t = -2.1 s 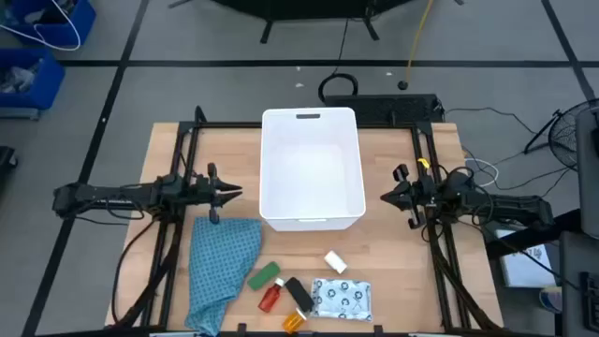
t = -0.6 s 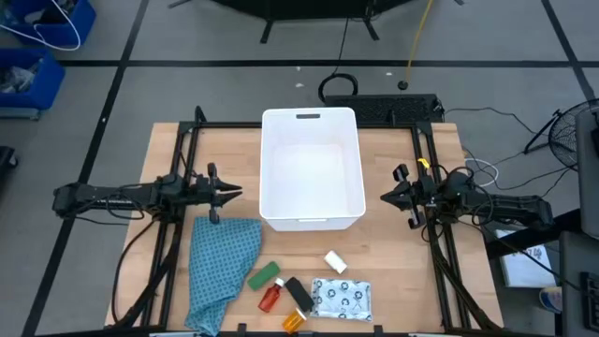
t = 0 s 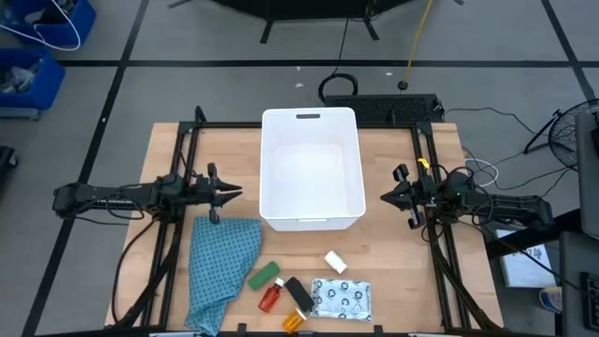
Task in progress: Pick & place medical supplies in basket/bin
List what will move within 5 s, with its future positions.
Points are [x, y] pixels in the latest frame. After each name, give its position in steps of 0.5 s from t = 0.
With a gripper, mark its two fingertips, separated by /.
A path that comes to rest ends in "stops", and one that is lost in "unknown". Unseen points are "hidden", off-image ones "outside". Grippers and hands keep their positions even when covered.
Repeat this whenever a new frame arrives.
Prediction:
robot's left gripper: [242, 189]/[243, 193] [242, 189]/[243, 193] [242, 189]/[243, 193] [242, 189]/[243, 193] [242, 188]/[242, 192] [242, 187]/[242, 192] [242, 187]/[242, 191] [242, 188]/[242, 192] [242, 184]/[242, 188] [239, 176]/[240, 180] [239, 176]/[240, 180]
robot's right gripper: [379, 199]/[379, 199] [379, 199]/[379, 199] [379, 199]/[379, 199] [379, 200]/[379, 200] [378, 200]/[378, 200] [388, 194]/[388, 194] [382, 228]/[377, 218] [363, 289]/[359, 270] [365, 333]/[362, 313] [371, 321]/[372, 304] [369, 325]/[372, 310]

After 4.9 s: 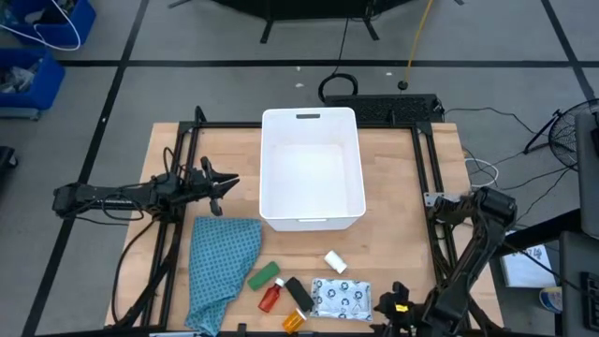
patterned white and blue pouch: [341, 299] [340, 299] [340, 300] [338, 285] [336, 258] [333, 230] [315, 177] [302, 166] [291, 185] [286, 192] [288, 193]
white plastic bin: [312, 169] [312, 169] [312, 169] [312, 169] [312, 169] [312, 169] [312, 169] [312, 169] [307, 171] [300, 174] [300, 174]
black bandage roll: [299, 294] [299, 294] [299, 294] [299, 291] [301, 285] [302, 280] stops
robot's right gripper: [371, 327]/[374, 312] [364, 321]/[368, 306] [367, 317]/[369, 310] [368, 313]/[368, 313] [369, 306]/[369, 306] [368, 241]/[368, 241] [332, 172]/[332, 172] [315, 164]/[315, 164] [307, 168]/[307, 168] [308, 175]/[308, 175] [313, 167]/[311, 158]

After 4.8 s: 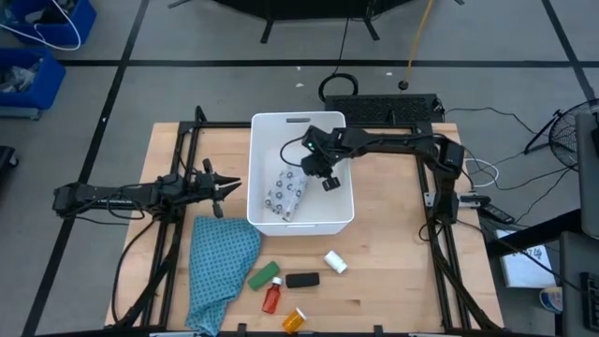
patterned white and blue pouch: [287, 193] [288, 193] [289, 194] [290, 194] [293, 193] [296, 193] stops
white plastic bin: [300, 174] [300, 174] [300, 174] [302, 174] [305, 173] [308, 172] [312, 172] stops
robot's left gripper: [241, 180]/[242, 184] [240, 180]/[242, 183] [242, 178]/[243, 181] [244, 180]/[245, 184] [251, 179]/[252, 182] [264, 180]/[265, 183] [271, 176]/[272, 179] [270, 177]/[272, 181] [258, 180]/[260, 183] [251, 189]/[252, 192] [255, 195]/[256, 199]
robot's right gripper: [311, 172]/[310, 169] [318, 151]/[317, 141] [332, 154]/[332, 154] [357, 183]/[357, 183] [359, 187]/[359, 187] [359, 188]/[359, 188] [358, 192]/[358, 192] [358, 188]/[358, 188] [364, 193]/[364, 193] stops

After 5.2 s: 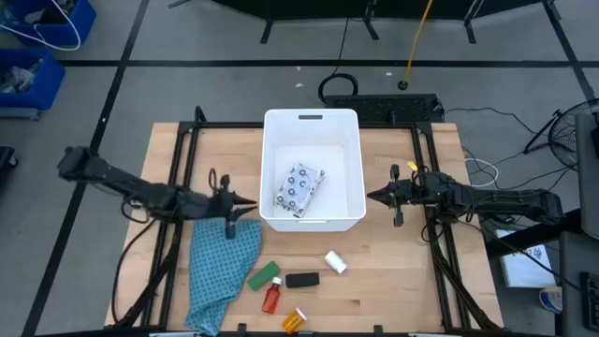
green bandage roll: [263, 275] [263, 275] [263, 275] hidden hidden hidden [237, 218] [227, 188] [249, 168] [297, 167] [335, 168]
robot's left gripper: [257, 205]/[257, 209] [258, 248]/[259, 253] [259, 268]/[261, 285] [264, 263]/[267, 289] [263, 262]/[265, 283] [262, 266]/[262, 270] [251, 222]/[252, 230] [232, 180]/[234, 186] [230, 145]/[233, 149] [304, 142]/[305, 146] [339, 163]/[339, 166]
robot's right gripper: [368, 194]/[368, 194] [368, 194]/[368, 194] [368, 194]/[368, 194] [368, 193]/[368, 193] [368, 194]/[368, 194] [368, 194]/[368, 194] [368, 194]/[368, 194] [368, 194]/[368, 194] [367, 189]/[367, 189] [370, 177]/[370, 177] [369, 179]/[369, 179]

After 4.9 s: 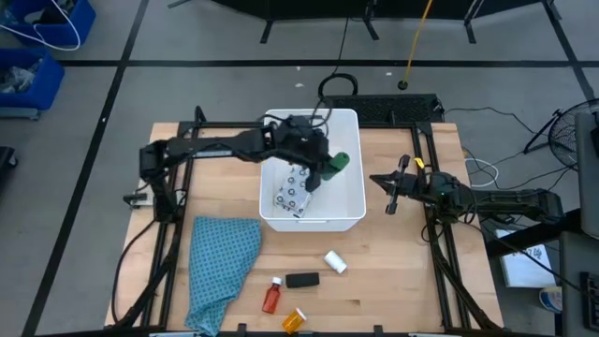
green bandage roll: [335, 166] [334, 176] [332, 185] [332, 191] [331, 197] stops
robot's left gripper: [339, 164]/[339, 167] [338, 179]/[338, 182] [334, 186]/[333, 190] [333, 196]/[332, 199] [333, 200]/[332, 203] [335, 197]/[332, 207] [342, 176]/[336, 196] [291, 169]/[290, 179] [266, 183]/[266, 183] [250, 187]/[250, 187] [249, 191]/[249, 192]

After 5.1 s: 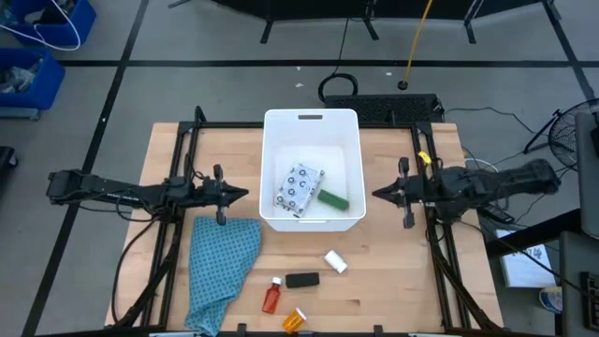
white pill bottle: [335, 261] [335, 261] [335, 261] [335, 261] [335, 261] [337, 265] [339, 268] [348, 262] [374, 231] [399, 206] [400, 199]
robot's right gripper: [372, 194]/[372, 193] [359, 247]/[359, 234] [350, 269]/[353, 252] [340, 267]/[346, 253] [334, 270]/[342, 256] [335, 272]/[342, 259] [336, 273]/[339, 264] [355, 278]/[352, 267] [389, 237]/[384, 225] [405, 211]/[402, 199] [395, 210]/[394, 199]

